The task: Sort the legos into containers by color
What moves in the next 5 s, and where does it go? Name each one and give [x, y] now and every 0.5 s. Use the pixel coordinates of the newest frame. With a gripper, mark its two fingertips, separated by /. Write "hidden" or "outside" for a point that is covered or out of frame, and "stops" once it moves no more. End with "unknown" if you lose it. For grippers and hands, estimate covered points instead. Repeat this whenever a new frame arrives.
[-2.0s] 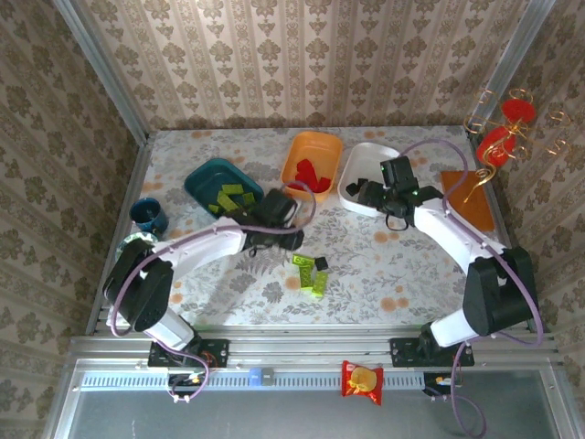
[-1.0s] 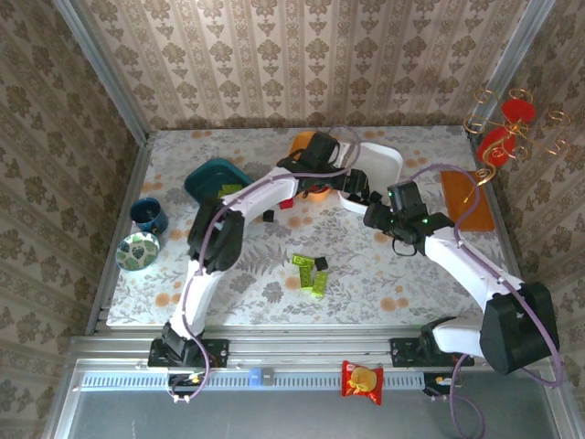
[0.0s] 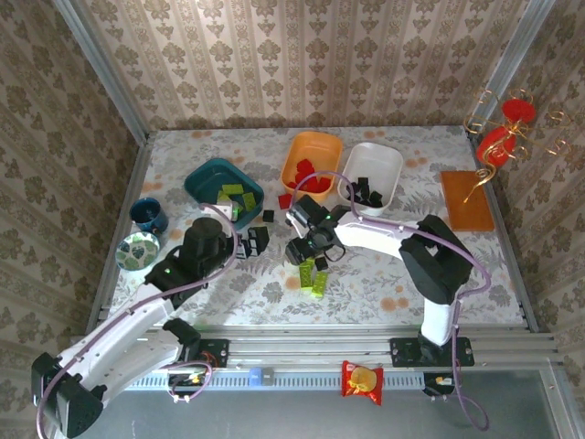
lime green lego brick: [303, 261] [303, 256] [289, 229] [257, 189] [225, 178] [226, 184] stops
lime green lego brick: [305, 276] [303, 278] [302, 279] [302, 279] [302, 279] [302, 279] [302, 279] hidden [286, 273] hidden hidden
robot's left gripper: [233, 225]/[263, 228] [229, 229]/[260, 230] [224, 230]/[256, 230] [212, 231]/[245, 231] [210, 237]/[243, 236] [223, 240]/[254, 241] [269, 259]/[295, 272] [286, 271]/[303, 283] [262, 260]/[285, 270] [274, 267]/[293, 277] [271, 261]/[279, 263]
robot's right gripper: [295, 257]/[311, 248] [300, 262]/[304, 260] [297, 236]/[301, 234] [249, 184]/[253, 183] [223, 179]/[236, 178] [242, 186]/[261, 184] [303, 235]/[324, 230] [329, 229]/[351, 226] [332, 226]/[354, 224] stops

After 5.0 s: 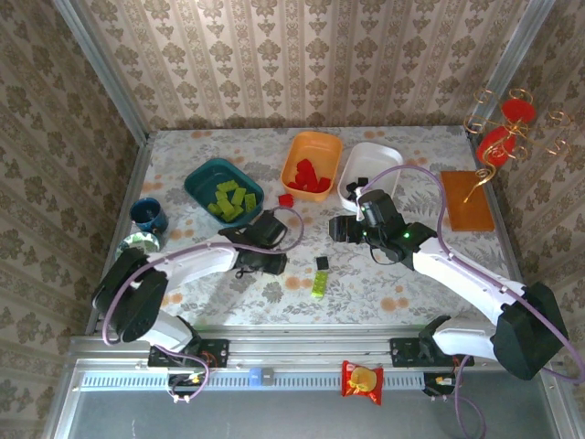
robot's left gripper: [271, 261]/[280, 264] [229, 200]/[238, 199] [212, 186]/[229, 181] [225, 179]/[254, 175] [228, 227]/[260, 226] [228, 229]/[259, 228] [228, 230]/[260, 229] [228, 233]/[260, 232] [236, 237]/[267, 237] [290, 257]/[315, 270] [314, 277]/[329, 293]
robot's right gripper: [334, 225]/[356, 223] [333, 225]/[355, 224] [334, 231]/[356, 231] [326, 248]/[347, 247] [315, 264]/[335, 260] [320, 261]/[329, 259] [347, 214]/[355, 214] [367, 174]/[375, 176] [363, 168]/[383, 175] [364, 184]/[385, 190] [366, 190]/[387, 196]

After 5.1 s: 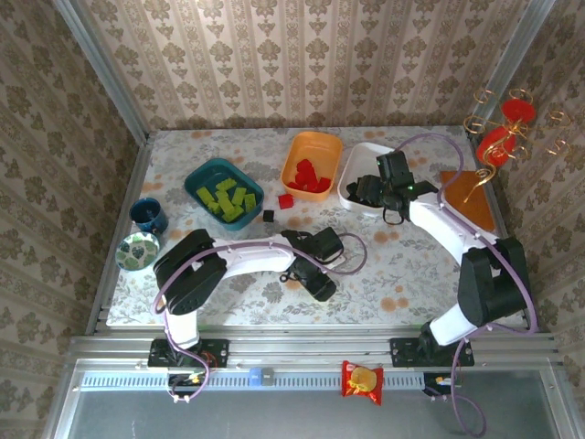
lime green lego brick: hidden hidden [300, 251] hidden hidden hidden hidden [232, 191] stops
robot's left gripper: [313, 279]/[326, 293] [312, 278]/[318, 285] [281, 239]/[289, 243] [225, 194]/[234, 193] [220, 190]/[237, 186] [214, 173]/[244, 164] [213, 205]/[243, 199] [208, 209]/[239, 203] [208, 212]/[239, 206] [212, 214]/[242, 208] [216, 216]/[246, 211]
robot's right gripper: [366, 188]/[388, 194] [366, 190]/[388, 197] [360, 192]/[381, 198] [344, 200]/[366, 204] [332, 213]/[353, 215] [314, 224]/[336, 224] [271, 231]/[291, 226] [263, 223]/[282, 219] [264, 219]/[281, 215] [279, 228]/[287, 226] [317, 228]/[325, 227]

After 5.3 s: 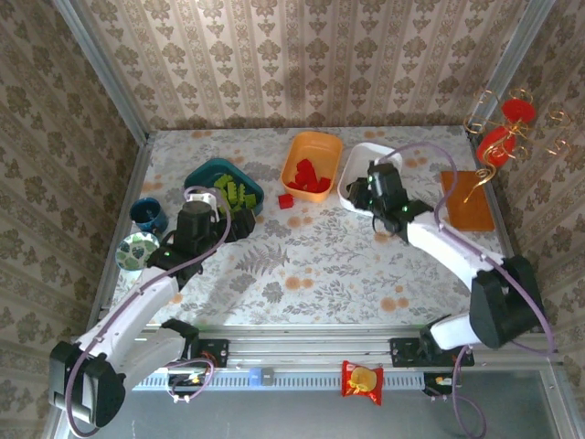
red lego brick: [286, 201] [286, 201] [286, 201] hidden hidden hidden hidden hidden [314, 196] hidden hidden
robot's left gripper: [218, 219]/[248, 214] [222, 222]/[252, 217] [223, 223]/[253, 218] [223, 223]/[252, 218] [223, 224]/[252, 219] [222, 224]/[252, 219] [223, 224]/[252, 219] [223, 224]/[253, 219] [225, 231]/[254, 225] stops
robot's right gripper: [355, 190]/[363, 192] [363, 173]/[373, 176] [348, 169]/[368, 175] [286, 215]/[309, 210] [277, 211]/[299, 208] [280, 207]/[299, 206] [282, 204]/[292, 203] [299, 232]/[309, 230] [313, 204]/[323, 204] [317, 161]/[327, 163] [314, 163]/[333, 167]

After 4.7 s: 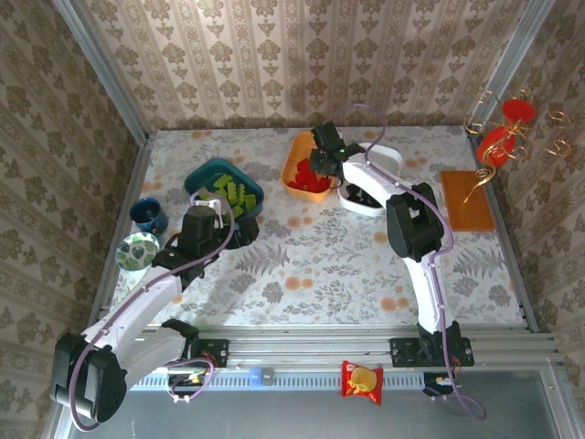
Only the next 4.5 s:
robot's left gripper: [225, 228]/[253, 223] [223, 229]/[252, 224] [222, 219]/[253, 217] [308, 213]/[335, 226] [237, 205]/[269, 215] [163, 215]/[195, 212] [171, 206]/[203, 203] stops
robot's right gripper: [316, 163]/[326, 165] [319, 161]/[341, 165] [339, 187]/[370, 193] [358, 193]/[391, 198] [366, 201]/[400, 207] [371, 198]/[405, 204] [377, 198]/[411, 200] [398, 194]/[432, 197] [395, 205]/[426, 208] [395, 204]/[426, 206]

